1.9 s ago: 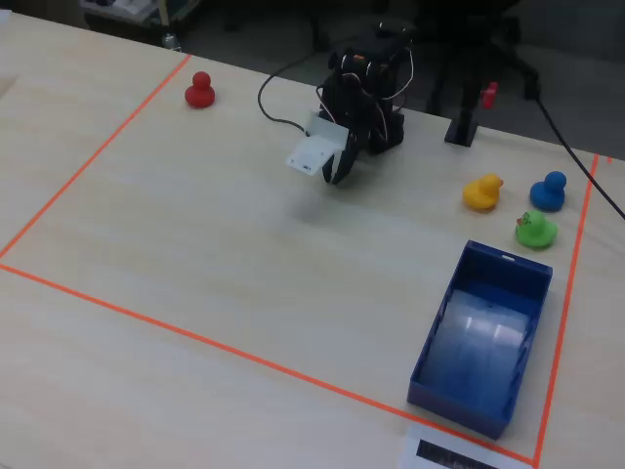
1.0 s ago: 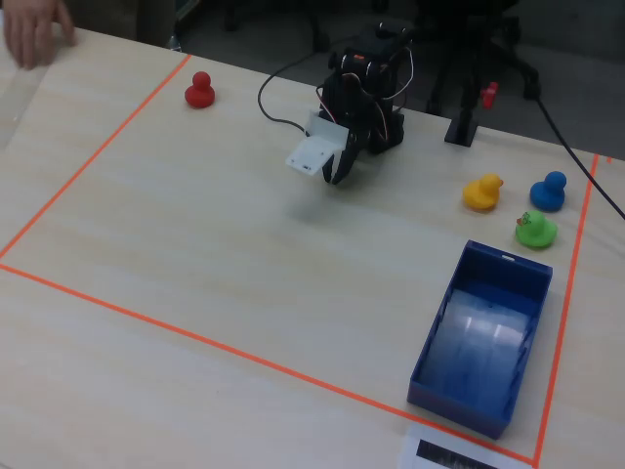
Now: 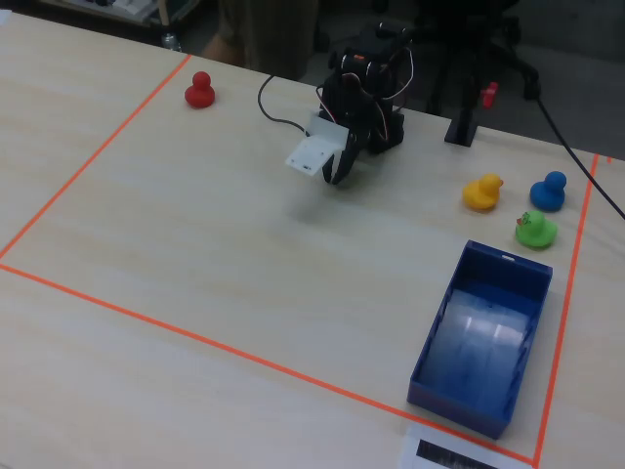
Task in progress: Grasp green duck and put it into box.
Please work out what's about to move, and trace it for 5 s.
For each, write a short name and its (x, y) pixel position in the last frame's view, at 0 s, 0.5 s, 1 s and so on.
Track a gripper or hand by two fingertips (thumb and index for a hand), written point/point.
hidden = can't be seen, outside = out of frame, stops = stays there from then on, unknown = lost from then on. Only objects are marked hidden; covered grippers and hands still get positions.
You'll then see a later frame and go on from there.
gripper: (331, 185)/(331, 185) (331, 185)/(331, 185) (331, 185)/(331, 185) (332, 186)/(335, 187) (372, 136)/(406, 144) (476, 157)/(526, 158) (510, 185)/(560, 182) (530, 196)/(580, 188) (516, 217)/(563, 209) (509, 224)/(556, 218) (509, 228)/(554, 222)

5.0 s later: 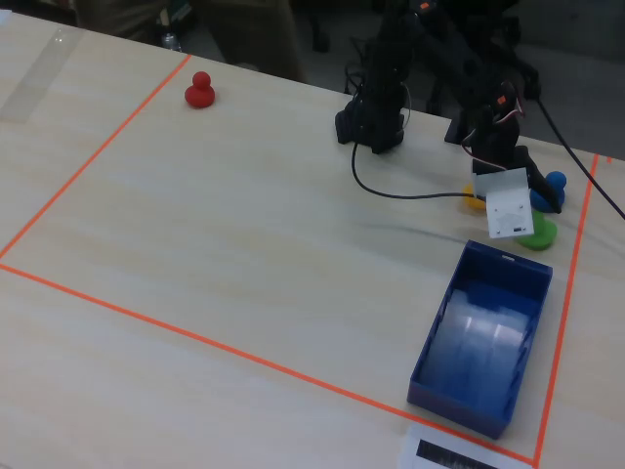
green rubber duck: (536, 230) (533, 230) (529, 230) (517, 218) (504, 215) (487, 262) (483, 271) (479, 280) stops
human hand on the left: outside outside outside (277, 11)/(266, 16) (321, 8)/(314, 13) outside outside outside outside (324, 7)/(313, 13) (280, 8)/(270, 14)
human hand on the right: outside outside outside outside (526, 20)/(527, 31) (571, 37)/(572, 50) (569, 38)/(571, 51) (566, 39)/(571, 51) (564, 39)/(568, 50) (529, 34)/(534, 44) (460, 28)/(465, 41)
gripper: (509, 228)/(554, 222) (508, 232)/(549, 228) (516, 240)/(525, 240) (507, 230)/(514, 230) (478, 227)/(484, 227) (473, 274)/(478, 275) (500, 284)/(525, 289) (480, 243)/(482, 243) (388, 136)/(388, 136) (341, 165)/(341, 165) (345, 191)/(345, 191)

